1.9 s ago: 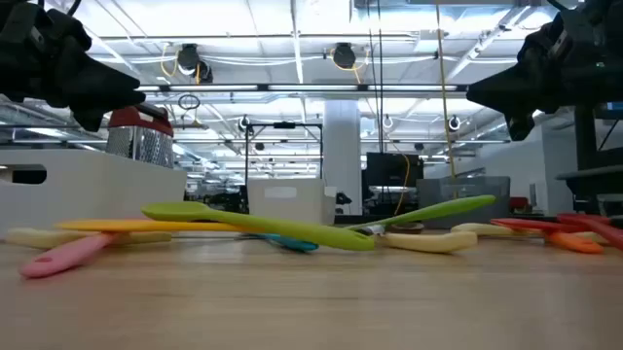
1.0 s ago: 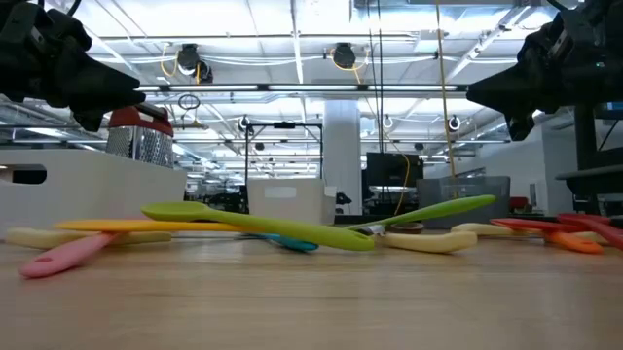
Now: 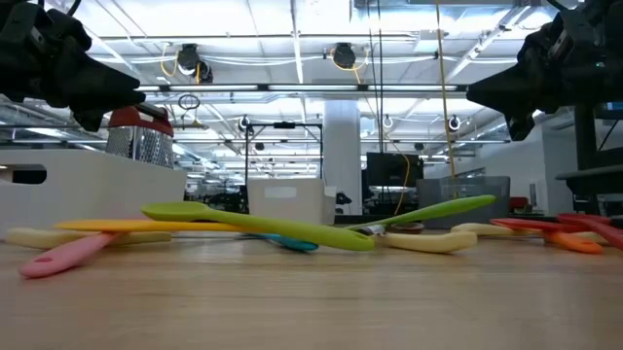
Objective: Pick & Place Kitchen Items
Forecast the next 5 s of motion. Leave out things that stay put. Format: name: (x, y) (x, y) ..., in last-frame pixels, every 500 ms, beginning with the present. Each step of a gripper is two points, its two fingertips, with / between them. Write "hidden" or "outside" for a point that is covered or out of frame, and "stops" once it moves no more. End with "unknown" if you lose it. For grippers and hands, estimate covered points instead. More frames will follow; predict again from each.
robot's right gripper: (468, 92)/(466, 98) (468, 92)/(466, 98) (468, 92)/(466, 98) (467, 86)/(466, 92) (467, 76)/(465, 82) (466, 76)/(464, 83) (466, 98)/(465, 104) (473, 75)/(468, 81) (456, 38)/(451, 44) (443, 117)/(432, 122) (428, 146)/(414, 152)

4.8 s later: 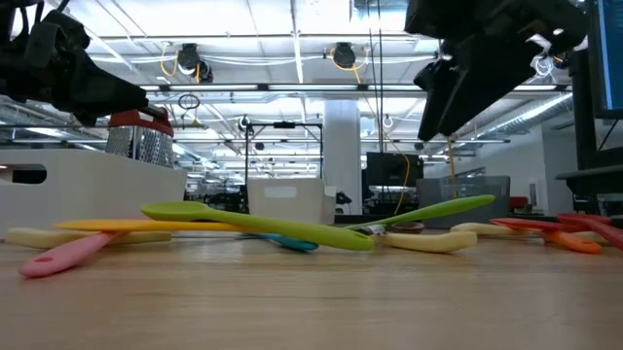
green silicone spatula: (413, 215) (413, 215) (413, 215) (413, 215) (413, 215) (413, 215) (412, 217) (412, 220) (408, 218) (398, 209) (415, 157)
cream-handled metal utensil: (413, 239) (413, 239) (413, 239) (413, 239) (413, 239) (413, 239) (411, 239) (409, 239) (410, 239) (398, 242) (392, 244)
robot's right gripper: (438, 137)/(421, 143) (433, 170)/(428, 176) (426, 200)/(426, 204) (419, 193)/(422, 203) (417, 196)/(420, 205) (418, 205)/(421, 214) (418, 215)/(422, 223) (418, 238)/(421, 242) (419, 239)/(421, 241) (417, 239)/(418, 240) (409, 162)/(410, 164)

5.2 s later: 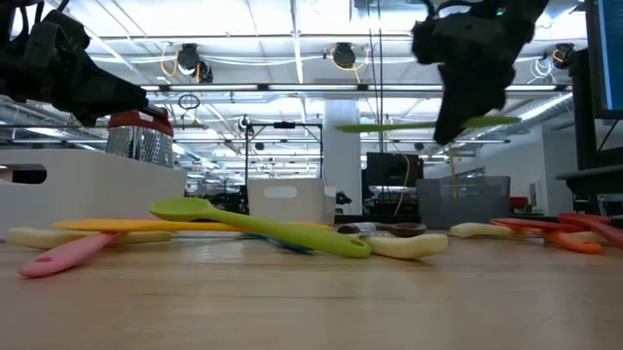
green silicone spatula: (428, 124) (468, 116) (466, 132) (465, 151) (462, 173) (458, 184) stops
robot's left gripper: (150, 101)/(147, 93) (150, 100)/(147, 92) (150, 101)/(147, 92) (149, 100)/(145, 92) (147, 97)/(140, 87) (147, 97)/(140, 87) (147, 97)/(140, 87) (147, 97)/(140, 87) (147, 97)/(140, 87) (148, 94)/(142, 83) (149, 85)/(143, 73)
robot's right gripper: (440, 140)/(441, 142) (474, 129)/(478, 130) (468, 139)/(474, 141) (462, 163)/(468, 165) (458, 168)/(466, 170) (451, 164)/(465, 167) (450, 134)/(458, 138) (459, 110)/(460, 111) (481, 86)/(481, 86) (507, 85)/(507, 85) (525, 90)/(525, 90)

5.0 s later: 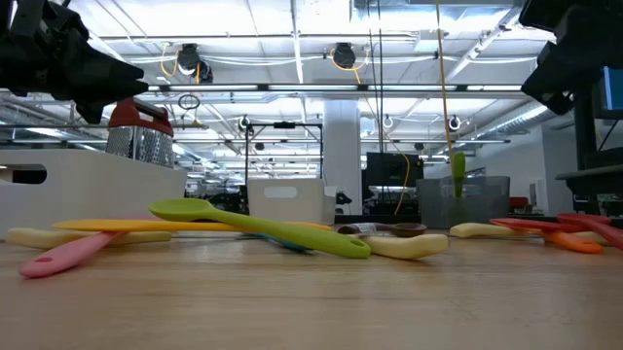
robot's left gripper: (149, 85)/(143, 73) (154, 93)/(150, 81) (180, 92)/(178, 86) (210, 107)/(207, 105) (182, 115)/(184, 99) (121, 159)/(132, 142) (153, 197)/(139, 195) (168, 200)/(154, 201) (175, 202)/(162, 200) stops
robot's right gripper: (525, 90)/(525, 90) (515, 64)/(515, 65) (515, 67)/(515, 68) (515, 66)/(515, 67) (515, 66)/(515, 67) (516, 67)/(515, 68) stops

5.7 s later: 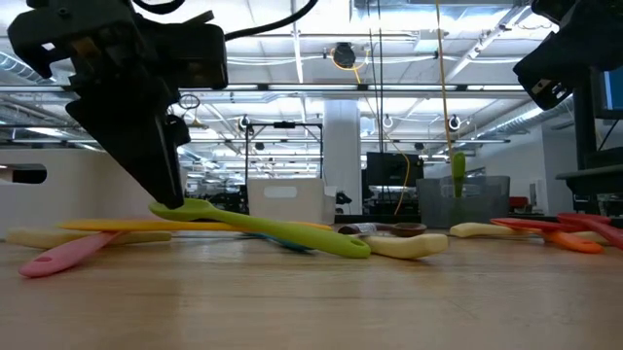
green silicone spoon: (260, 227) (261, 227) (262, 227) (262, 228) (261, 228) (259, 228) (260, 229) (256, 224) (247, 213) (285, 181) (328, 216)
yellow silicone spatula: (192, 227) (195, 226) (197, 226) (199, 226) (199, 226) (199, 226) (190, 226) (186, 214) (174, 194) (222, 120) (259, 88)
pink silicone utensil: (82, 250) (86, 248) (90, 247) (92, 246) (92, 246) (92, 246) (90, 247) (94, 246) stops
dark wooden spoon: (382, 229) (382, 229) (382, 229) (382, 229) (382, 229) (382, 229) (382, 229) (382, 229) (382, 229) (382, 229) (449, 236)
robot's left gripper: (178, 206)/(168, 200) (177, 232)/(165, 229) (192, 204)/(183, 199) (188, 216)/(180, 214) (187, 230)/(179, 229) (188, 250)/(179, 251) (181, 244)/(175, 243) (178, 235)/(177, 234) (171, 204)/(171, 203) (224, 124)/(225, 123) (259, 99)/(260, 98)

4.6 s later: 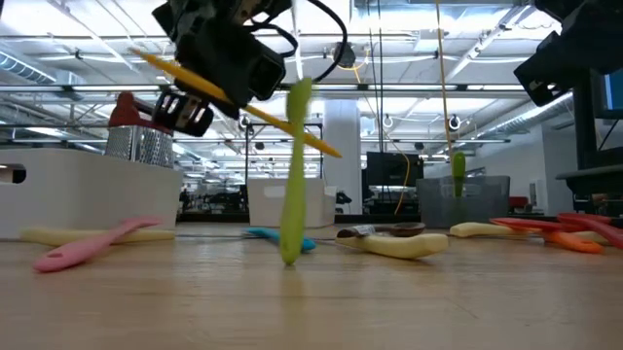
green silicone spoon: (295, 173) (336, 227) (341, 228) (346, 230) stops
yellow silicone spatula: (235, 103) (265, 85) (298, 61) (330, 37) (328, 57) (318, 89) (310, 108) (307, 108) (314, 100) (319, 101) (321, 103)
dark wooden spoon: (382, 229) (465, 238) stops
robot's left gripper: (235, 110)/(236, 109) (266, 90)/(267, 89) (338, 27)/(338, 26) (365, 18)/(365, 17) (333, 84)/(333, 84) (311, 119)/(311, 118) (311, 118)/(312, 117) (312, 115)/(312, 114) (322, 106)/(322, 105) (333, 111)/(333, 110) (332, 118)/(337, 110)
robot's right gripper: (518, 75)/(518, 76) (517, 74)/(517, 74) outside (436, 16)/(435, 17) (413, 89)/(408, 80) (386, 108)/(383, 86) (352, 100)/(348, 72) (336, 120)/(330, 91) (335, 117)/(330, 98) (341, 115)/(340, 113) (352, 116)/(352, 116)

